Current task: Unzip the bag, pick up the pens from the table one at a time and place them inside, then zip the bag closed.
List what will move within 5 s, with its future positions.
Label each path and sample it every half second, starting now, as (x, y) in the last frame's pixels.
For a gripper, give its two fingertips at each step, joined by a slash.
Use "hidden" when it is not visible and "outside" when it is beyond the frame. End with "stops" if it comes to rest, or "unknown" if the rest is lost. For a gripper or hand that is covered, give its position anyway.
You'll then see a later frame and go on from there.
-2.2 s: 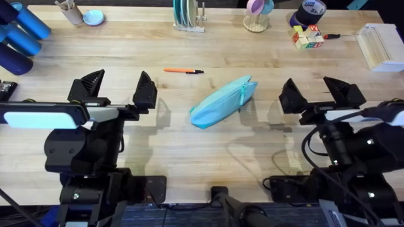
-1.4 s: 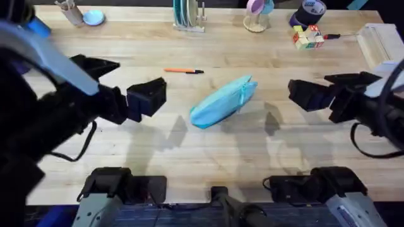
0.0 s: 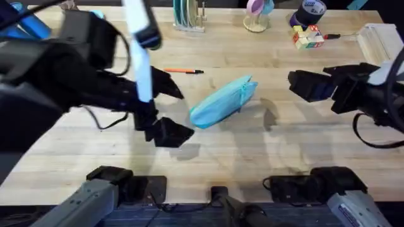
robot's left gripper: (184, 97)/(194, 128) (202, 106)/(208, 132) (204, 99)/(211, 124) (204, 100)/(210, 121) (206, 109)/(206, 109) stops
robot's right gripper: (292, 70)/(326, 66) (292, 70)/(326, 66) (293, 70)/(326, 66) (293, 70)/(326, 66) (290, 73)/(322, 70) (284, 81)/(306, 90) (270, 87)/(290, 99) (243, 86)/(264, 94) (235, 85)/(251, 89) (245, 86)/(245, 86) (238, 88)/(238, 88)

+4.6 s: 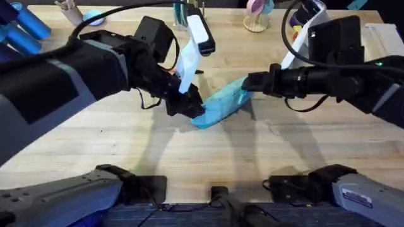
robot's left gripper: (206, 109)/(206, 109) (206, 109)/(206, 109) (206, 110)/(206, 110) (206, 110)/(206, 110) (206, 110)/(206, 110) (206, 110)/(206, 110) (206, 110)/(206, 110) (202, 98)/(210, 122) (199, 96)/(207, 122) (178, 82)/(192, 122) (168, 85)/(184, 130)
robot's right gripper: (244, 86)/(245, 86) (235, 90)/(235, 90) (214, 109)/(214, 109) (208, 113)/(214, 109) (220, 100)/(242, 80) (233, 104)/(239, 67) (236, 85)/(236, 84) (237, 87)/(237, 87) (238, 86)/(238, 86) (237, 82)/(237, 82) (237, 91)/(237, 91)

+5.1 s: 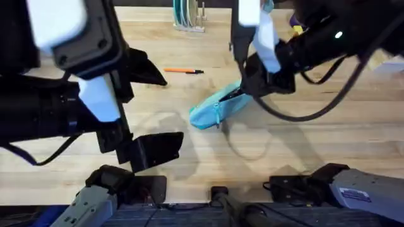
robot's left gripper: (167, 85)/(183, 130) (167, 85)/(183, 130) (167, 85)/(183, 130) (167, 85)/(183, 130) (167, 85)/(183, 130) (167, 85)/(183, 130) (167, 85)/(183, 130) (167, 85)/(183, 130) (167, 85)/(183, 130) (171, 77)/(185, 119) (183, 58)/(192, 88)
robot's right gripper: (239, 86)/(239, 86) (246, 81)/(246, 81) (246, 87)/(246, 87) (239, 90)/(239, 89) (233, 94)/(233, 94) (229, 98)/(229, 98) (234, 109)/(224, 88) (235, 110)/(223, 87) (235, 111)/(223, 87) (239, 103)/(228, 71) (255, 112)/(248, 73)

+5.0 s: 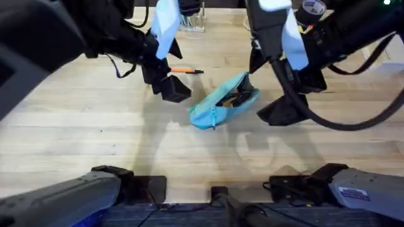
orange pen with black cap: (184, 71) (184, 71) (184, 71) (184, 71) (184, 71) (182, 74) (180, 77) (184, 72) (197, 60) (211, 64) (233, 74)
robot's left gripper: (183, 58)/(192, 88) (178, 46)/(186, 73) (181, 55)/(189, 78) (182, 65)/(190, 85) (184, 67)/(189, 78) (186, 71)/(187, 74) (186, 73)/(186, 73) (184, 71)/(184, 71) (203, 57)/(203, 57) (216, 61)/(216, 61) (238, 74)/(238, 74)
robot's right gripper: (255, 112)/(248, 73) (256, 113)/(249, 74) (255, 113)/(250, 74) (255, 113)/(250, 74) (255, 113)/(250, 74) (255, 113)/(250, 74) (260, 114)/(258, 72) (278, 119)/(281, 66) (280, 118)/(285, 64) (282, 115)/(288, 62) (283, 114)/(290, 61)

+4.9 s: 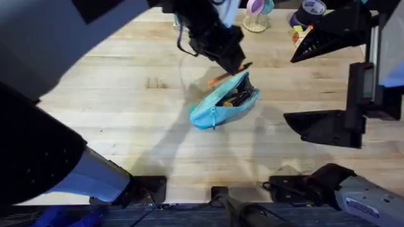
orange pen with black cap: (230, 73) (246, 78) (239, 91) (235, 99) (234, 98) (233, 99) stops
robot's left gripper: (234, 70)/(234, 70) (249, 76)/(249, 76) (246, 89)/(246, 89) (234, 99)/(234, 99) (238, 92)/(238, 92) (227, 90)/(251, 98) (226, 78)/(254, 89) (205, 66)/(230, 89) (163, 68)/(189, 94) (153, 65)/(175, 96) (141, 77)/(160, 107)
robot's right gripper: (283, 114)/(290, 61) (284, 113)/(291, 60) (284, 112)/(291, 60) (283, 111)/(291, 58) (283, 110)/(291, 57) (283, 110)/(291, 57) (283, 110)/(291, 57) (282, 110)/(292, 58) (271, 108)/(280, 62) (251, 112)/(261, 74) (250, 108)/(262, 72)

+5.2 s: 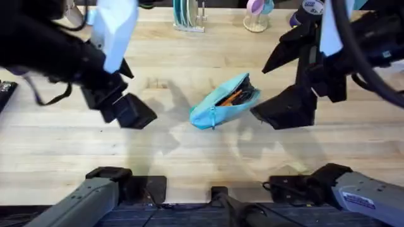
robot's left gripper: (136, 77)/(154, 109) (156, 79)/(169, 114) (177, 89)/(184, 124) (178, 94)/(184, 129) stops
robot's right gripper: (249, 106)/(261, 69) (247, 102)/(261, 67) (240, 92)/(266, 77) (231, 95)/(262, 88) (215, 100)/(250, 93) (209, 114)/(243, 108) (199, 118)/(231, 116) (200, 117)/(232, 116) (198, 114)/(222, 113) (204, 109)/(216, 109) (209, 108)/(213, 108)

